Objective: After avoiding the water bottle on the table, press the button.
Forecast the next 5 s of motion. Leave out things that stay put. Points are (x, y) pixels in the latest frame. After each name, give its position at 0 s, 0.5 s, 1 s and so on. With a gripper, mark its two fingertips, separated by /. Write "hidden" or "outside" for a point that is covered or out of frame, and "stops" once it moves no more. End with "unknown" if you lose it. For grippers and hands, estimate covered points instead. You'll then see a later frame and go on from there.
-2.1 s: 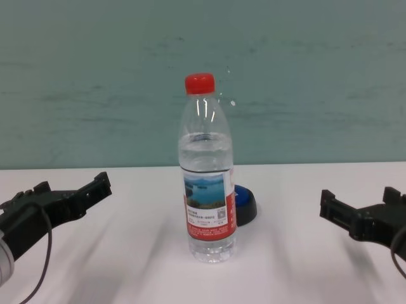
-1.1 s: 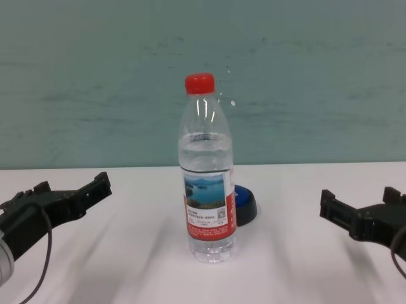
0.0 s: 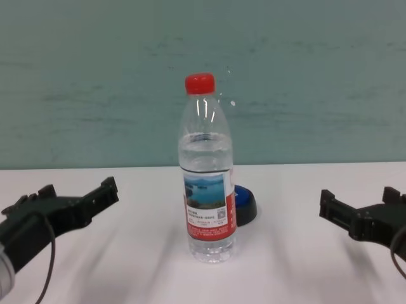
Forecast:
robot's left gripper: (34, 176)/(94, 185) (29, 183)/(92, 195) (44, 186)/(109, 202) (61, 185)/(126, 204) (67, 185)/(131, 205) (69, 187)/(133, 207) (73, 189)/(136, 209) (80, 189)/(142, 209) (84, 185)/(146, 206) (89, 182)/(150, 202) (98, 178)/(158, 199)

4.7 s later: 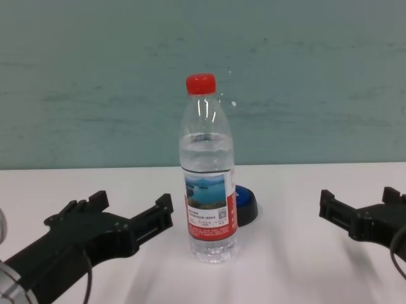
robot's left gripper: (92, 181)/(153, 201) (100, 178)/(160, 198) (107, 177)/(166, 197) (109, 178)/(168, 198) (110, 178)/(170, 197) (113, 177)/(172, 197) (115, 177)/(174, 197) (115, 177)/(174, 196) (110, 177)/(169, 197) (98, 178)/(158, 197) (82, 179)/(144, 197)

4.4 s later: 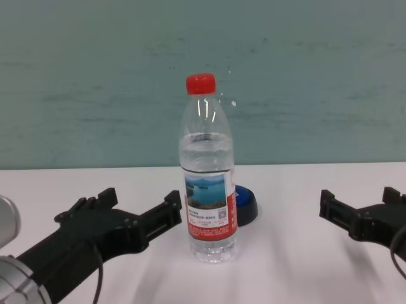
robot's left gripper: (100, 178)/(161, 197) (86, 178)/(148, 197) (70, 180)/(132, 197) (60, 179)/(122, 195) (58, 176)/(120, 191) (59, 170)/(119, 185) (66, 161)/(122, 177) (70, 154)/(124, 170) (72, 151)/(124, 167) (77, 151)/(126, 166) (79, 148)/(127, 164)

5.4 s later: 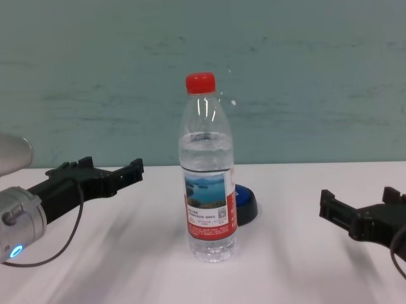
robot's left gripper: (79, 147)/(127, 163) (80, 146)/(128, 162) (87, 142)/(133, 159) (94, 139)/(140, 157) (98, 137)/(143, 154) (105, 136)/(149, 153) (111, 136)/(155, 154) (115, 138)/(158, 155) (114, 138)/(157, 155) (112, 138)/(156, 155) (110, 137)/(153, 154)

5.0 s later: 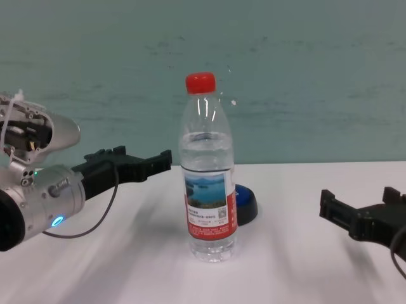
robot's left gripper: (110, 137)/(153, 154) (90, 133)/(135, 150) (61, 134)/(109, 149) (37, 138)/(89, 152) (28, 143)/(83, 157) (31, 149)/(87, 163) (43, 154)/(100, 169) (66, 164)/(123, 179) (77, 170)/(133, 185) stops
robot's right gripper: (321, 186)/(380, 186) (321, 186)/(380, 186) (321, 186)/(380, 186) (321, 186)/(380, 186) (321, 186)/(380, 186) (321, 186)/(380, 186) (321, 186)/(380, 186) (321, 186)/(380, 186) (321, 186)/(380, 186) (320, 185)/(378, 187) (315, 178)/(369, 181)

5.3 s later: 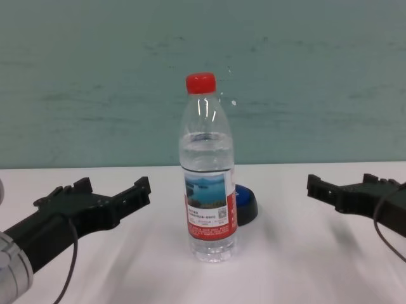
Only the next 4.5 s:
robot's right gripper: (309, 170)/(362, 172) (303, 159)/(352, 161) (293, 151)/(341, 153) (279, 152)/(326, 151) (271, 158)/(316, 156) (261, 157)/(305, 154) (251, 157)/(295, 152) (241, 158)/(284, 154) (232, 163)/(274, 158) (231, 169)/(272, 164)

